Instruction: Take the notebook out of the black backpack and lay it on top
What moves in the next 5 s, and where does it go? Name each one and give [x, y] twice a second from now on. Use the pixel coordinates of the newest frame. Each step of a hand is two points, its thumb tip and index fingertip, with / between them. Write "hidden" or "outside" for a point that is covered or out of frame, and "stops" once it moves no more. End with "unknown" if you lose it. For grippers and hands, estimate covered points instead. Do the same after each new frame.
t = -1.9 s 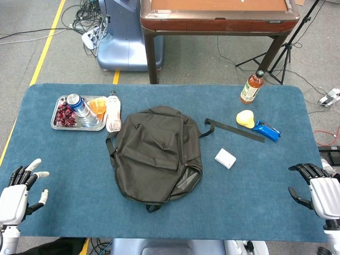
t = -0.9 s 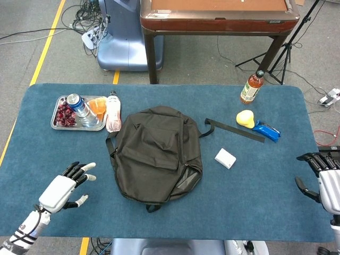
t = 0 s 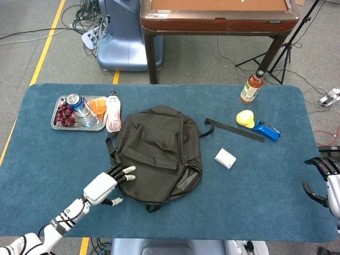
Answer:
left hand: [122, 199]/[134, 177] [131, 191]/[142, 171] [137, 182]/[142, 175] [144, 165]/[147, 157] [144, 153]/[146, 145] [143, 150]/[145, 142] [141, 148]/[142, 140] [139, 146]/[140, 138] [137, 146]/[138, 137] [136, 145]/[137, 137] [135, 145]/[136, 137]
right hand: [303, 182]/[305, 162] [307, 183]/[309, 163] [307, 183]/[309, 163] [276, 190]/[272, 171] [225, 205]/[216, 187] [196, 204]/[187, 187] [184, 185]/[175, 175] [176, 174]/[167, 167] [172, 169]/[164, 163] [169, 166]/[162, 159] [165, 164]/[158, 157]

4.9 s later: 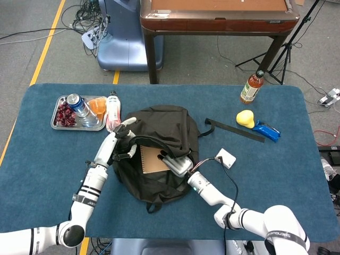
tan spiral notebook: [158, 153] [155, 150] [154, 150] [155, 155] [160, 165] [169, 173] [181, 163] [211, 142] [222, 125] [210, 129] [203, 139]
left hand: [135, 145]/[136, 137] [133, 144]/[134, 137] [133, 144]/[133, 136] [131, 142]/[131, 135] [129, 141]/[128, 133] [126, 139]/[123, 130] [124, 141]/[120, 131] [125, 145]/[122, 136] [126, 148]/[124, 140] [125, 149]/[126, 142] [123, 157]/[124, 138]
right hand: [165, 164]/[158, 157] [163, 163]/[157, 156] [163, 163]/[157, 157] [164, 168]/[157, 163] [171, 174]/[165, 168] [184, 177]/[180, 170] [199, 168]/[198, 162] [227, 142]/[226, 136] [235, 123]/[235, 116] [218, 133]/[215, 126] [222, 149]/[218, 127]

